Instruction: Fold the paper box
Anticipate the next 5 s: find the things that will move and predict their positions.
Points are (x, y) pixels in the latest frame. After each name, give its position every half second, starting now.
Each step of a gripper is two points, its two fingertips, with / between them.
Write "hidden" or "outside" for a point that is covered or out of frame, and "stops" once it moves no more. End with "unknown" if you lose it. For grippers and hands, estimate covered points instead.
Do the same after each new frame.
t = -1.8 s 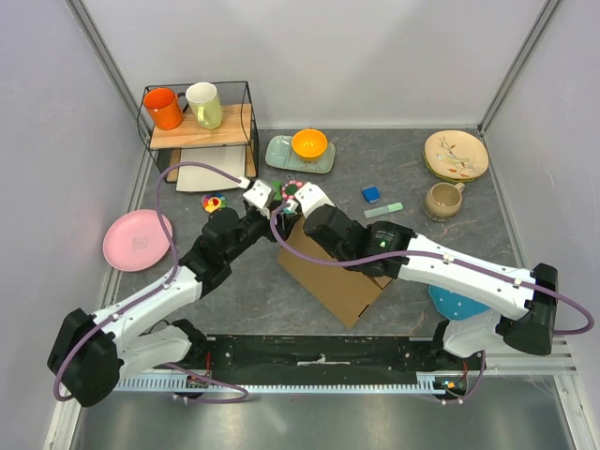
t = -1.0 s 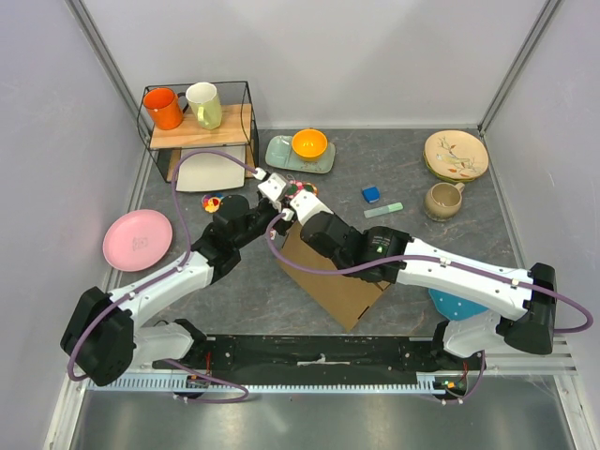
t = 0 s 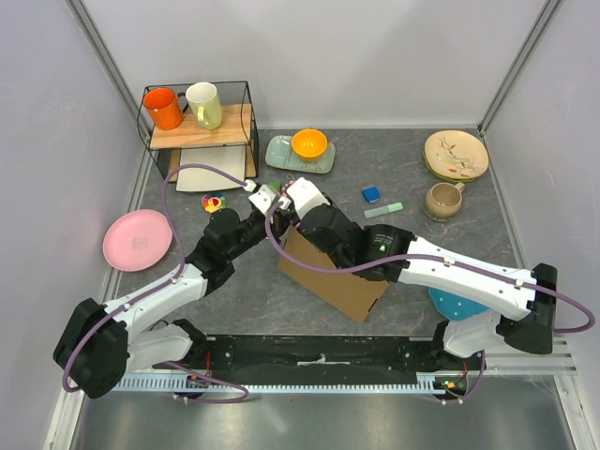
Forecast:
brown cardboard box: (334, 271) (337, 277) (337, 272) (336, 269) (329, 277) (330, 277) (341, 271) (340, 261) (346, 266) (351, 272) (352, 274)
robot's left gripper: (299, 209)/(299, 209) (298, 215)/(298, 215) (296, 214)/(296, 214) (297, 212)/(297, 212) (292, 210)/(294, 212) (284, 207)/(288, 209) (304, 247)/(306, 248) (299, 247)/(303, 249) (291, 240)/(298, 241) (280, 216)/(292, 220) (280, 198)/(300, 208)
robot's right gripper: (315, 224)/(327, 214) (307, 218)/(308, 216) (314, 217)/(319, 213) (308, 223)/(317, 215) (313, 219)/(313, 219) (325, 214)/(325, 214) (322, 215)/(322, 215) (317, 215)/(317, 215) (323, 219)/(323, 219) (325, 222)/(325, 222) (325, 224)/(325, 224)

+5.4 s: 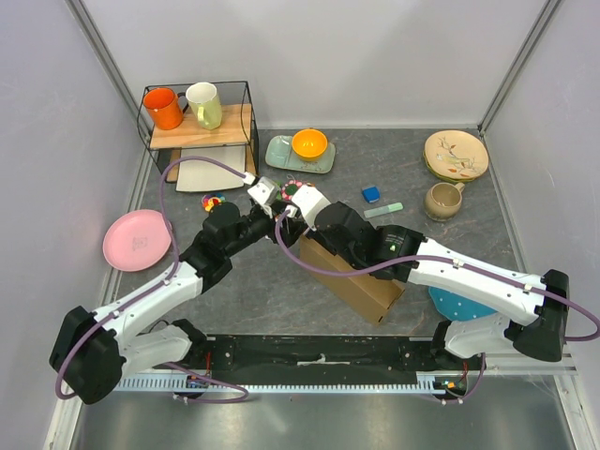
robot's left gripper: (293, 204)/(310, 219) (300, 215)/(308, 223) (309, 218)/(309, 218) (312, 222)/(312, 222) (311, 225)/(311, 225) (312, 226)/(312, 226) (310, 226)/(313, 229) (309, 225)/(312, 228) (307, 223)/(310, 225) (310, 226)/(310, 226) (313, 227)/(313, 227)

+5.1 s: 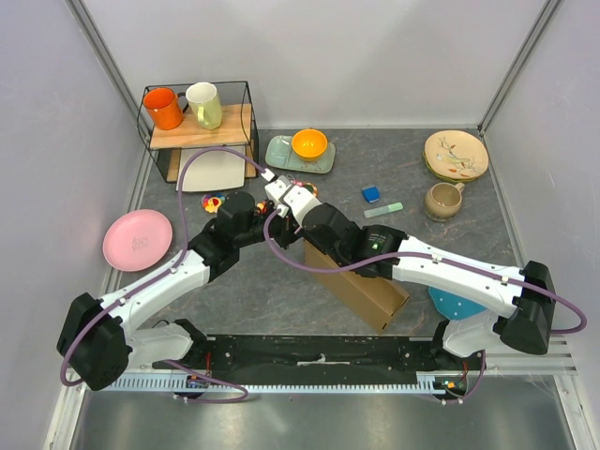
brown cardboard box: (356, 282) (356, 282) (356, 281) (355, 275) (349, 260) (349, 262) (347, 263) (336, 262) (335, 256) (335, 251) (337, 249)
robot's left gripper: (313, 227)/(313, 227) (312, 230)/(312, 230) (315, 231)/(315, 231) (309, 226)/(309, 226) (289, 223)/(289, 223) (301, 223)/(301, 223) (300, 224)/(300, 224) (281, 230)/(281, 230) (277, 233)/(277, 233) (280, 230)/(280, 230) (285, 227)/(285, 227)
robot's right gripper: (318, 227)/(322, 222) (317, 230)/(324, 222) (317, 227)/(335, 212) (342, 211)/(372, 202) (360, 219)/(390, 215) (382, 214)/(414, 215) (396, 229)/(425, 237) (399, 231)/(427, 241) (397, 233)/(424, 241) (354, 235)/(359, 234) (349, 244)/(349, 244)

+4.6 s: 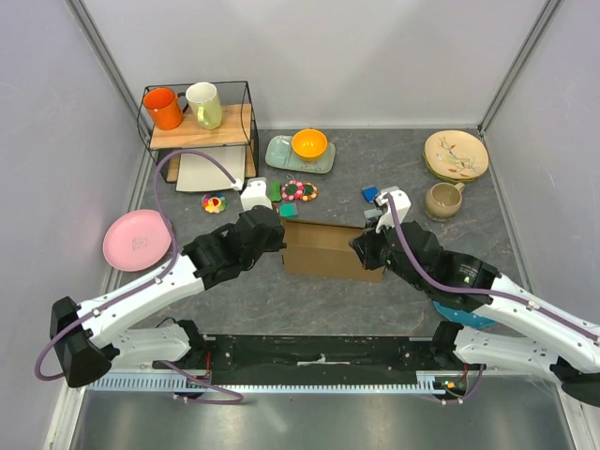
robot's left gripper: (282, 229)/(282, 229) (285, 227)/(285, 227) (285, 228)/(285, 228) (286, 230)/(286, 230) (284, 231)/(284, 231) (286, 230)/(286, 230) (287, 231)/(287, 231) (291, 230)/(291, 230) (289, 231)/(289, 231) (276, 239)/(281, 238) (273, 239)/(279, 239)

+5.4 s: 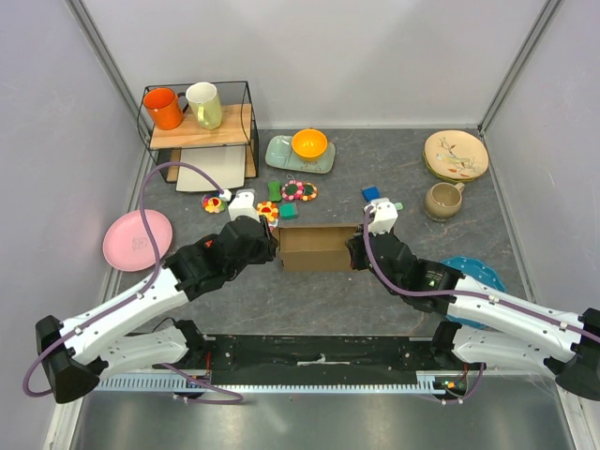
robot's left gripper: (267, 241)/(275, 241) (264, 242)/(273, 242) (275, 239)/(275, 239) (275, 238)/(278, 238) (277, 233)/(277, 233) (277, 231)/(277, 231) (278, 230)/(278, 230) (282, 226)/(282, 226) (277, 225)/(281, 225) (272, 219)/(281, 220) (274, 220)/(281, 221)

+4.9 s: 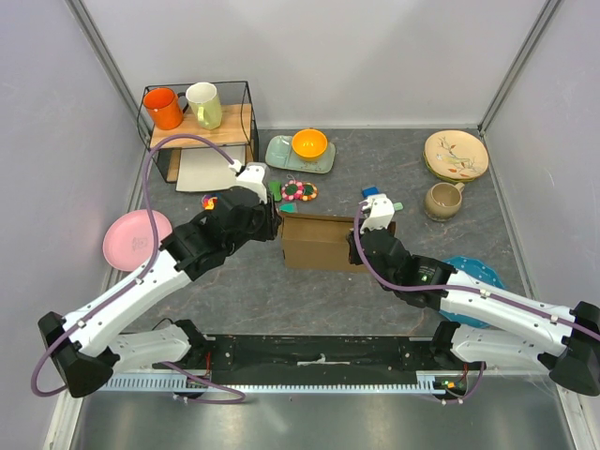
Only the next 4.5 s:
robot's left gripper: (272, 217)/(280, 218) (281, 228)/(281, 228) (283, 228)/(283, 228) (278, 225)/(278, 225) (272, 228)/(277, 229) (272, 219)/(278, 220) (280, 218)/(280, 218) (282, 219)/(282, 219) (283, 218)/(283, 218) (287, 221)/(287, 221)

